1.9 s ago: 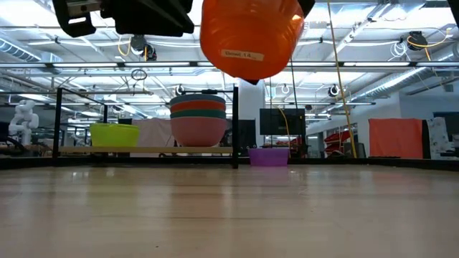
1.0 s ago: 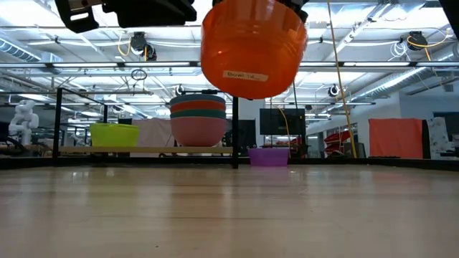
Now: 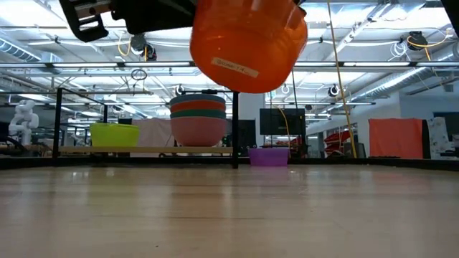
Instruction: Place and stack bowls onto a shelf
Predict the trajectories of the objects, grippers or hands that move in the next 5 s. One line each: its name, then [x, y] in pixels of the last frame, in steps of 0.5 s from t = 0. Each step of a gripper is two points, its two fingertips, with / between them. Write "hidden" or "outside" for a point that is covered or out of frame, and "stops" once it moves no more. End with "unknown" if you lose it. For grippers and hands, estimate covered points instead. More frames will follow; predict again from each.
translucent orange bowl: [249, 40] [255, 38] [254, 36] [245, 44] [225, 66] [209, 82] [193, 58] [157, 67] [124, 90] [116, 108] [117, 121]
robot's left gripper: [200, 18]/[188, 22] [204, 25]/[192, 29] [198, 28]/[196, 28] [197, 31]/[196, 31] [172, 55]/[172, 55] [170, 68]/[170, 68] [190, 35]/[190, 35] [164, 51]/[164, 51] [131, 81]/[131, 81] [127, 98]/[127, 98] [133, 114]/[133, 114]
robot's right gripper: [209, 73]/[209, 73] [214, 72]/[214, 72] [214, 70]/[214, 70] [215, 73]/[214, 75] [202, 70]/[199, 82] [209, 13]/[205, 28] outside/[273, 3] outside outside stops

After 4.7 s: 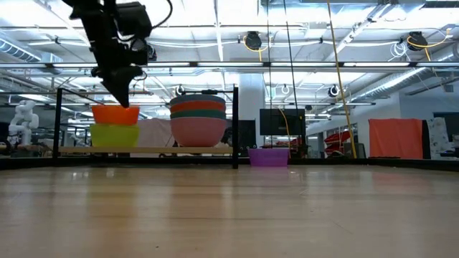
translucent orange bowl: [115, 115] [117, 125] [119, 132] stops
translucent purple bowl: [269, 157] [269, 157] [269, 157] [269, 157] [269, 157] [269, 157] [271, 156] [285, 149] [284, 124] [283, 99] [280, 66]
robot's left gripper: [128, 106]/[128, 106] [131, 119]/[131, 119] [136, 109]/[137, 109] [157, 48]/[158, 47] [164, 26]/[165, 24] [164, 23]/[165, 21] [164, 23]/[165, 21] [164, 23]/[165, 21] [166, 26]/[167, 23] [186, 24]/[186, 24] outside
robot's right gripper: outside outside outside [305, 41]/[302, 43] [283, 108]/[280, 108] [287, 145]/[283, 143] [282, 164]/[278, 162] [298, 159]/[298, 159] [300, 119]/[299, 119] [307, 101]/[306, 101] [308, 77]/[308, 77]

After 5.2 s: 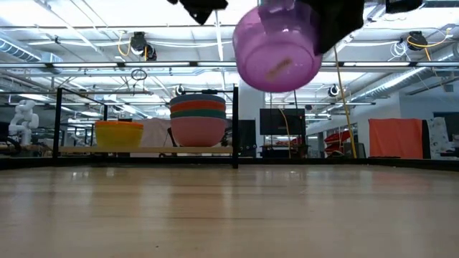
translucent purple bowl: [278, 47] [265, 28] [270, 23] [270, 18] [266, 19] [242, 29] [198, 43] [158, 57] [139, 70] [119, 83] [114, 108]
robot's left gripper: outside outside [227, 0]/outside outside outside [218, 12]/[218, 12] [196, 23]/[196, 23] [158, 47]/[158, 47] [140, 50]/[140, 50] [131, 71]/[131, 71] [127, 106]/[127, 106]
robot's right gripper: [307, 53]/[307, 53] [297, 25]/[297, 25] [300, 9]/[300, 9] [309, 7]/[309, 7] outside/[301, 1] [289, 13]/[274, 14] outside outside outside stops

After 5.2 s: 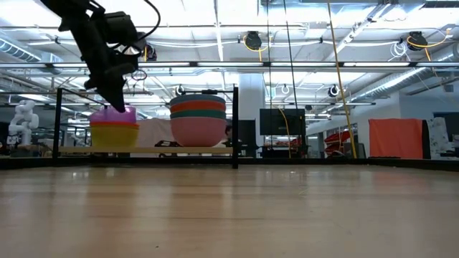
translucent purple bowl: [113, 118] [109, 128] stops
robot's left gripper: [124, 111]/[124, 111] [125, 116]/[127, 115] [158, 60]/[160, 58] outside outside outside outside outside [44, 4]/[43, 1] [100, 19]/[99, 16] [117, 50]/[115, 46]
robot's right gripper: outside outside outside outside outside outside outside outside outside outside [362, 23]/[358, 26]

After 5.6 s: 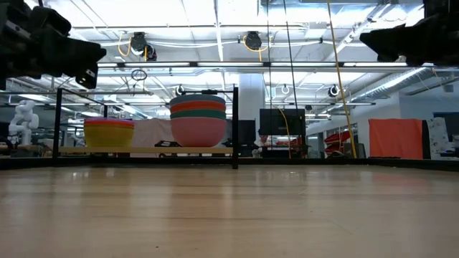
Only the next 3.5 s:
robot's right gripper: [368, 38]/[360, 40] [369, 57]/[360, 58] stops

